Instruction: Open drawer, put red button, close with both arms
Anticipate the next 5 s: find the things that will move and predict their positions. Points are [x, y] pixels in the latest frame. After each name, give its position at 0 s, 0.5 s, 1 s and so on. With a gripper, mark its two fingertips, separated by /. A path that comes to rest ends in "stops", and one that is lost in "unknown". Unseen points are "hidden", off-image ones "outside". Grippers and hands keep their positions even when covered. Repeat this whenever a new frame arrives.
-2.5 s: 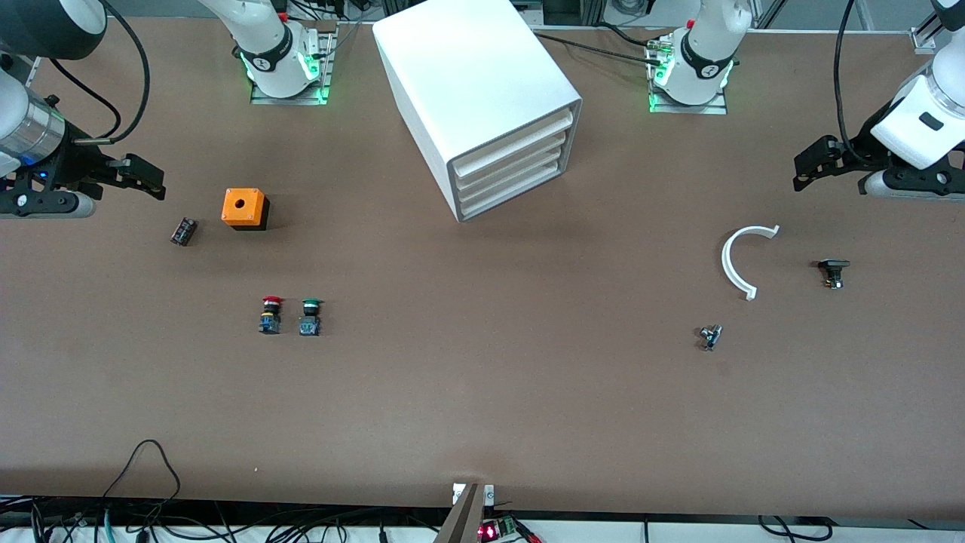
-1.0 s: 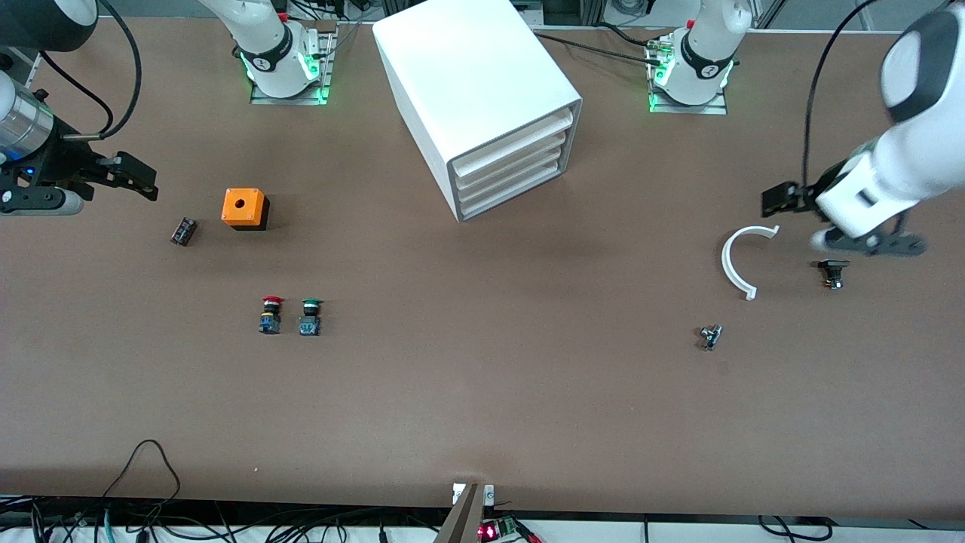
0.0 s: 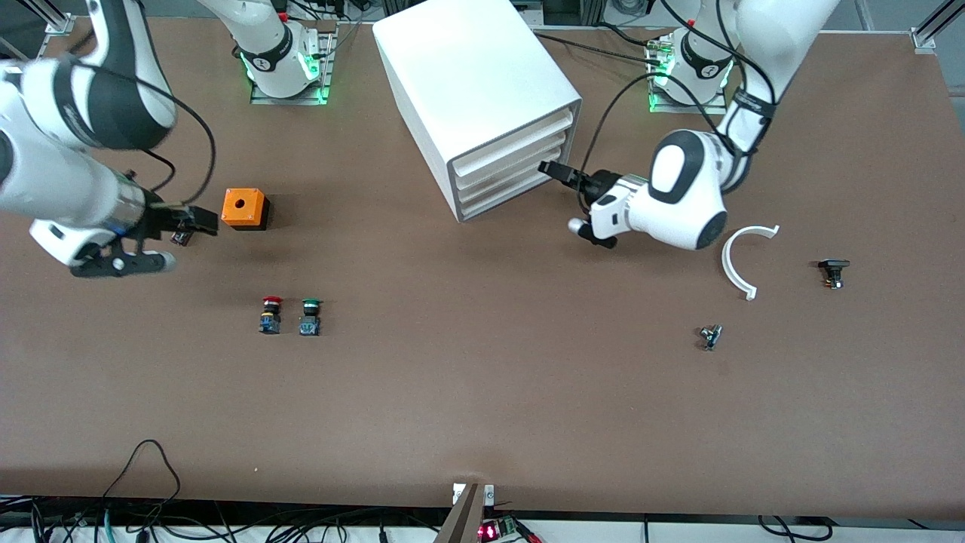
white drawer: [496, 124] [496, 124] [516, 155] [531, 183] stops
red push button: [270, 315] [270, 315] [270, 315] [270, 315] [270, 315] [270, 315] [270, 316] [269, 317] [267, 321] [258, 335] [293, 325]
robot's left gripper: [540, 166]/[565, 180] [524, 151]/[541, 162] [551, 180]/[558, 184] [571, 217]/[583, 223] [659, 270]/[686, 281] [773, 220]/[818, 238] [831, 197]/[891, 204] [828, 198]/[890, 202] [816, 198]/[879, 203] stops
robot's right gripper: [163, 235]/[214, 231] [232, 274]/[276, 267] [237, 286]/[280, 280] [225, 299]/[268, 295] [228, 313]/[269, 312] [236, 316]/[276, 314] [242, 317]/[280, 315] [256, 318]/[276, 317] [259, 322]/[273, 321] [251, 338]/[266, 334] [251, 358]/[267, 348]

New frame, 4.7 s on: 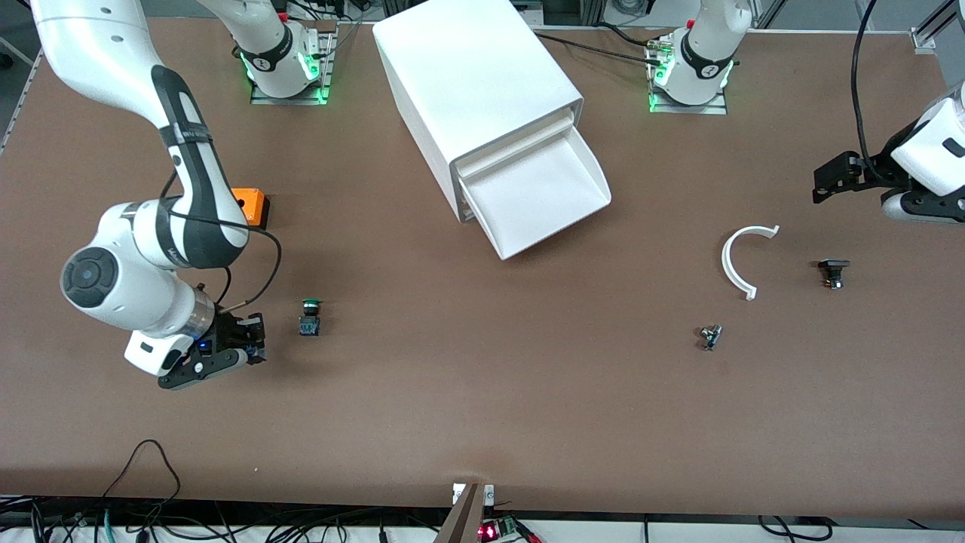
red push button: [253, 341] [327, 312] [400, 284] [449, 248] [496, 211] [531, 186] [532, 192] stops
robot's left gripper: [817, 198]/[880, 203] [817, 198]/[880, 203] [817, 198]/[880, 203] [817, 198]/[880, 203] [817, 198]/[880, 203] [815, 197]/[879, 203] [815, 197]/[878, 203] [816, 197]/[879, 203] [793, 206]/[851, 212] [707, 262]/[758, 261] [621, 307]/[663, 299]
robot's right gripper: [243, 349]/[259, 343] [283, 351]/[296, 337] [382, 298]/[387, 280] [484, 246]/[483, 229] [525, 206]/[520, 193] [537, 191]/[530, 178] [542, 201]/[536, 187] [551, 206]/[544, 167] [441, 252]/[470, 214] [379, 238]/[433, 233] [220, 271]/[273, 286]

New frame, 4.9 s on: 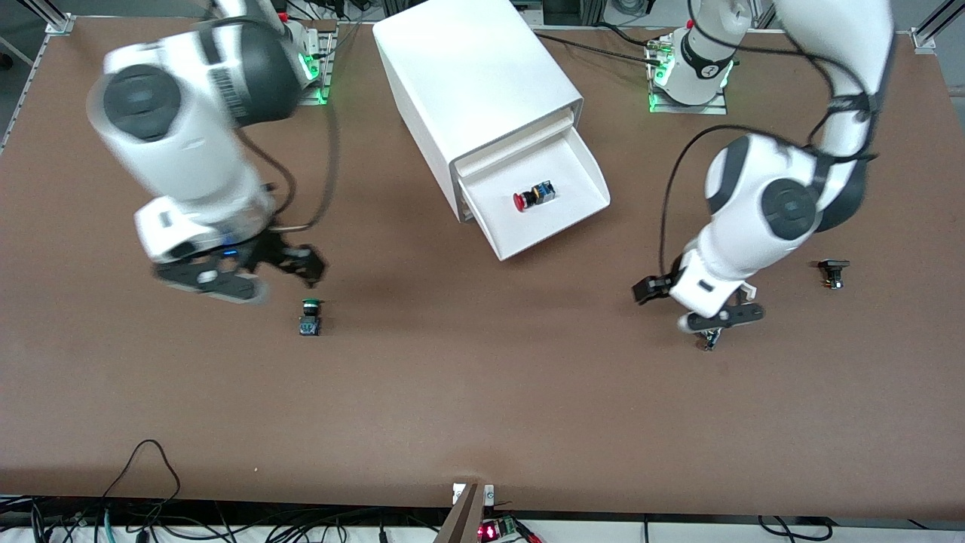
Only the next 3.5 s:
white drawer: [532, 186] [525, 174] [512, 152] [496, 124] stops
robot's left gripper: [641, 299]/[685, 292] [558, 284]/[594, 271] [504, 207]/[544, 200] [499, 187]/[539, 181] [577, 254]/[620, 250] [729, 232]/[781, 241] [805, 199]/[865, 215] [805, 195]/[865, 211]
robot's right gripper: [256, 269]/[310, 282] [164, 274]/[221, 285] [82, 258]/[144, 258] [98, 230]/[157, 229] [97, 228]/[156, 228] [83, 216]/[142, 218] [82, 214]/[141, 216] [77, 210]/[136, 212]

